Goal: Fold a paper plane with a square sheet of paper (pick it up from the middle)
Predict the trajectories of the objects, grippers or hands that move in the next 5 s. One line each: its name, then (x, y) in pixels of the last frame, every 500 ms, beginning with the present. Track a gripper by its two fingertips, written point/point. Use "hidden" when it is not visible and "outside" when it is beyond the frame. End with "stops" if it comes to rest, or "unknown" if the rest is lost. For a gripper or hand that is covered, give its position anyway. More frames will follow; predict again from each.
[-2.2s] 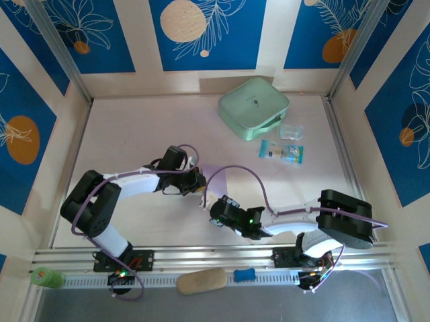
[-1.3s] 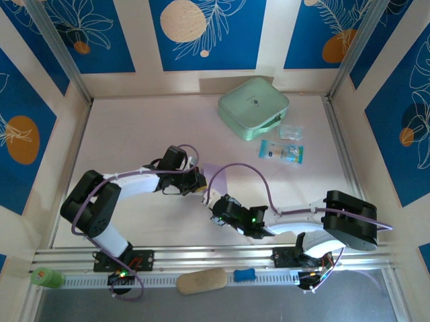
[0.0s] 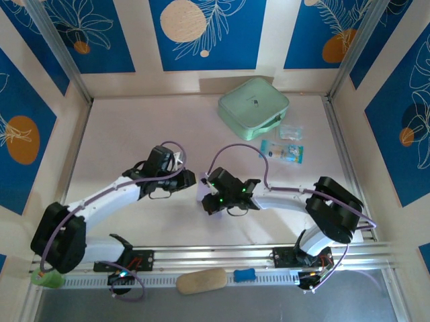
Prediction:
robot's left gripper: (192, 182)/(195, 181) (192, 180)/(194, 178) (194, 176)/(196, 175) (196, 174)/(197, 173) (200, 170)/(201, 169) (205, 172)/(206, 171) (207, 178)/(208, 178) (210, 181)/(210, 181) (210, 185)/(210, 184) stops
robot's right gripper: (205, 205)/(205, 205) (209, 211)/(209, 211) (207, 207)/(207, 207) (207, 206)/(207, 206) (207, 204)/(207, 204) (208, 205)/(208, 205) (208, 205)/(208, 205) (210, 207)/(210, 207) (213, 205)/(213, 205) (215, 205)/(215, 205) (217, 204)/(217, 204)

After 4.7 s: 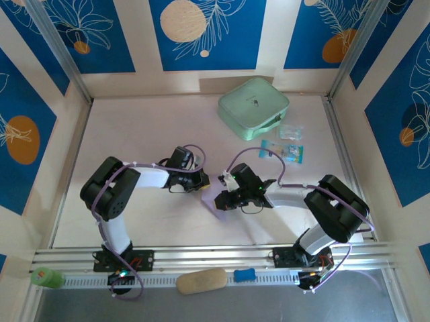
robot's left gripper: (209, 185)/(210, 185) (209, 185)/(209, 185) (209, 185)/(209, 185) (209, 185)/(209, 185) (209, 185)/(209, 185) (209, 185)/(209, 185) (209, 185)/(209, 184) (208, 174)/(210, 173) (217, 196)/(217, 196) (215, 197)/(215, 197) (213, 201)/(213, 201)

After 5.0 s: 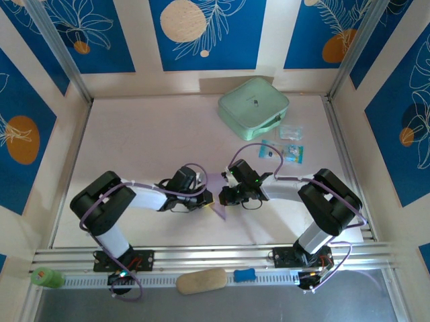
robot's right gripper: (222, 200)/(222, 200) (221, 191)/(226, 191) (217, 208)/(217, 208) (216, 212)/(216, 212) (224, 219)/(224, 219) (220, 208)/(220, 208) stops

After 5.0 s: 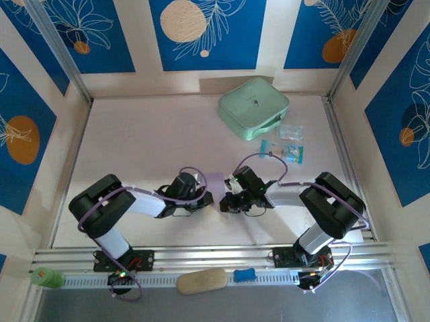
robot's left gripper: (212, 199)/(212, 199) (197, 193)/(197, 193) (207, 187)/(207, 187) (215, 195)/(215, 195) (215, 197)/(215, 197) (215, 197)/(215, 197) (215, 197)/(215, 197) (215, 197)/(215, 197) (214, 196)/(214, 196) (208, 190)/(212, 189) (198, 192)/(205, 190)
robot's right gripper: (221, 209)/(221, 209) (221, 209)/(221, 209) (221, 209)/(221, 209) (223, 210)/(223, 210) (220, 203)/(220, 203) (218, 209)/(219, 209) (225, 213)/(226, 213) (235, 216)/(236, 216) (228, 211)/(229, 211) (228, 209)/(232, 209) (223, 196)/(228, 197)

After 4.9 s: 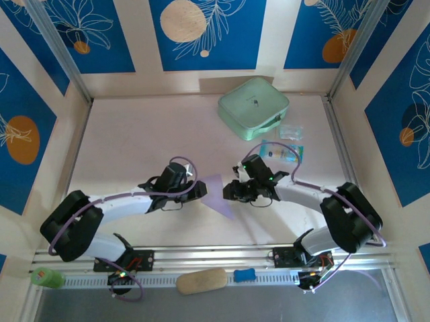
purple paper sheet: (214, 194) (214, 194) (214, 194) (214, 193) (215, 191) (215, 191) (211, 190) (207, 188) stops
robot's left gripper: (199, 192)/(206, 190) (192, 191)/(200, 189) (184, 189)/(193, 186) (185, 192)/(196, 189) (196, 192)/(206, 187) (203, 191)/(208, 187) (208, 186)/(208, 186) (200, 182)/(200, 182) (201, 185)/(203, 184) stops
robot's right gripper: (224, 196)/(229, 197) (223, 199)/(228, 200) (223, 200)/(226, 200) (224, 199)/(224, 199) (224, 195)/(225, 196) (225, 195)/(226, 195) (226, 193)/(231, 194) (230, 187)/(238, 188) (217, 200)/(226, 194) (215, 206)/(222, 197) (214, 202)/(218, 196)

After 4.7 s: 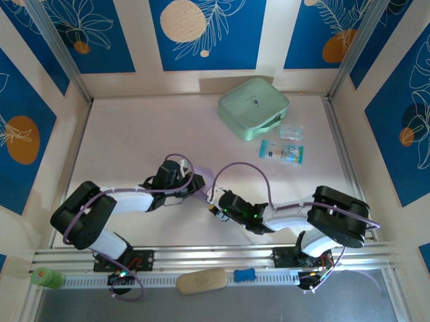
robot's left gripper: (203, 184)/(205, 182) (203, 184)/(205, 183) (202, 186)/(204, 184) (203, 183)/(203, 183) (201, 186)/(201, 186) (201, 186)/(201, 186) (200, 186)/(202, 185) (201, 185)/(202, 185) (198, 186)/(203, 182) (190, 184)/(197, 179) (193, 184)/(195, 183)

